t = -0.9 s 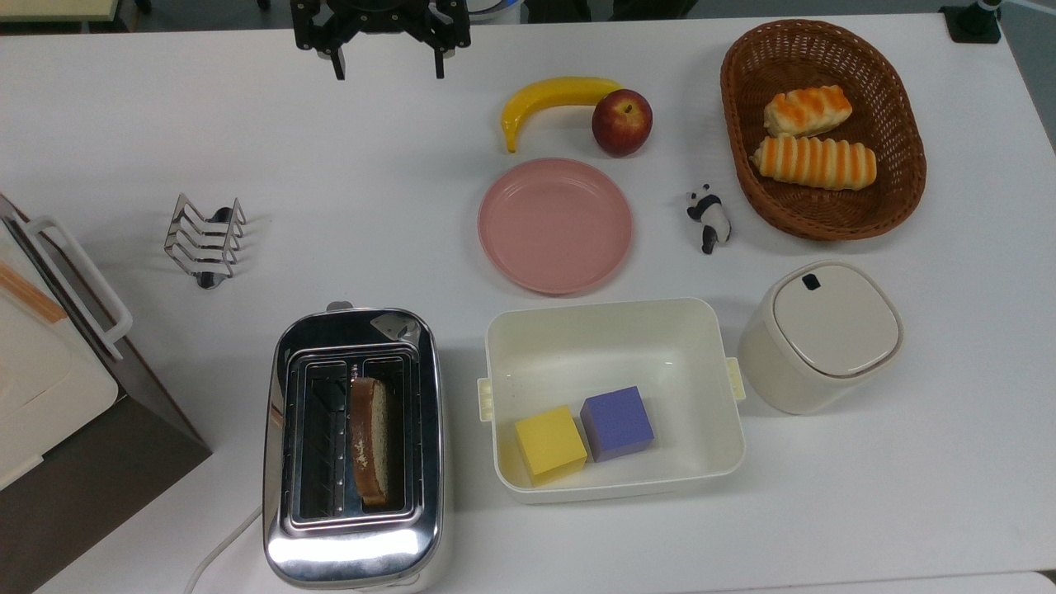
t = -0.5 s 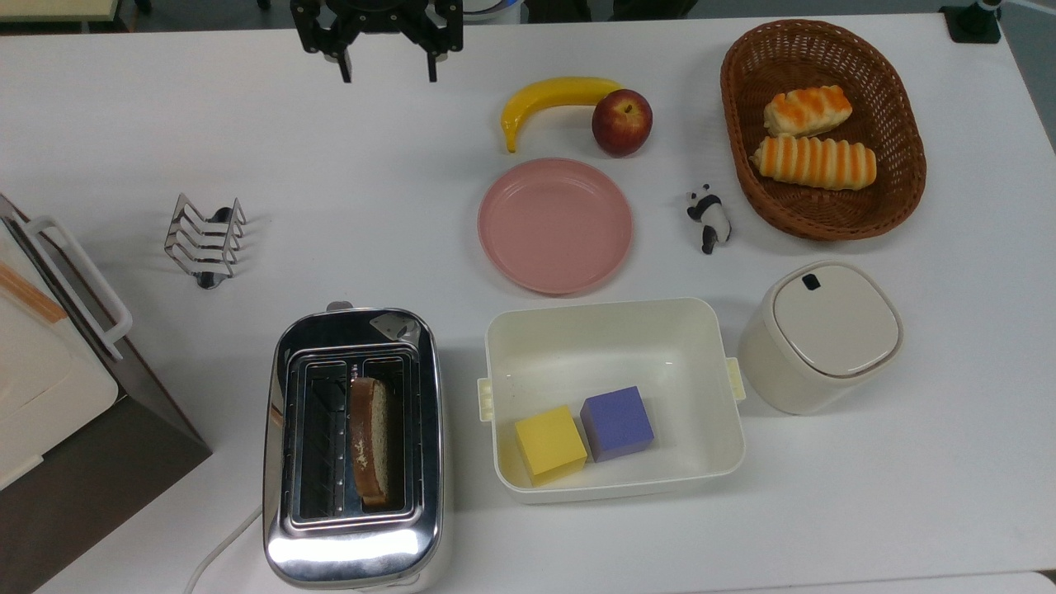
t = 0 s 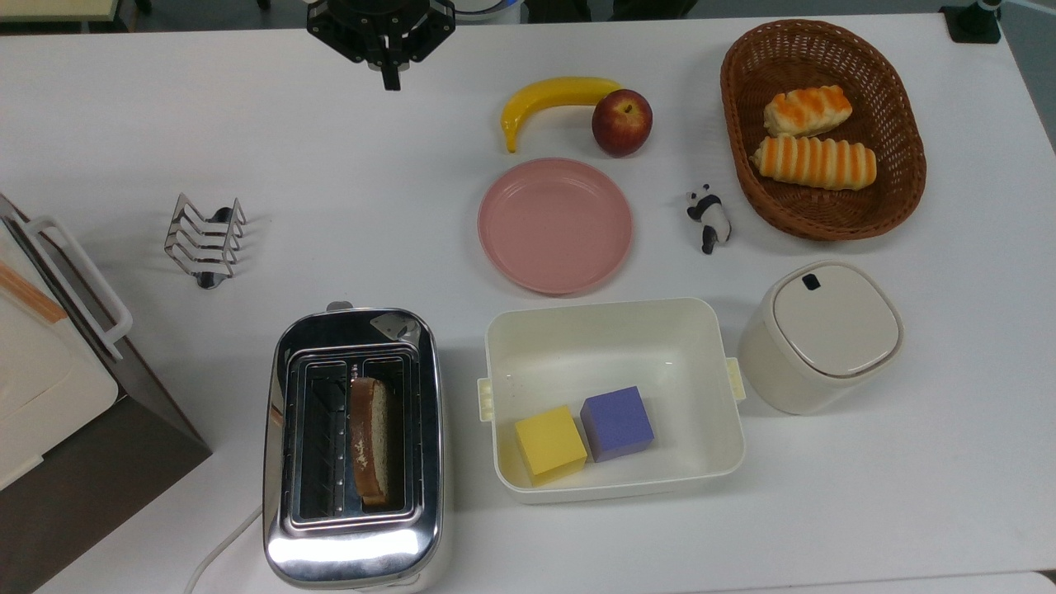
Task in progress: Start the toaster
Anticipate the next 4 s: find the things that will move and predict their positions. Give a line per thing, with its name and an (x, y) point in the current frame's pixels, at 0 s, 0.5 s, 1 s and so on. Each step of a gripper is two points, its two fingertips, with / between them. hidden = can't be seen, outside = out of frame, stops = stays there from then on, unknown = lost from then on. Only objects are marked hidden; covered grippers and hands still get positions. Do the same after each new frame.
gripper: (391, 86)/(398, 86) (388, 134)/(389, 134) (337, 218)/(338, 218) (339, 303)/(340, 303) (350, 341)/(351, 341) (349, 341)/(350, 341) (344, 308)/(345, 308) (403, 243)/(404, 243) (430, 162)/(437, 163)

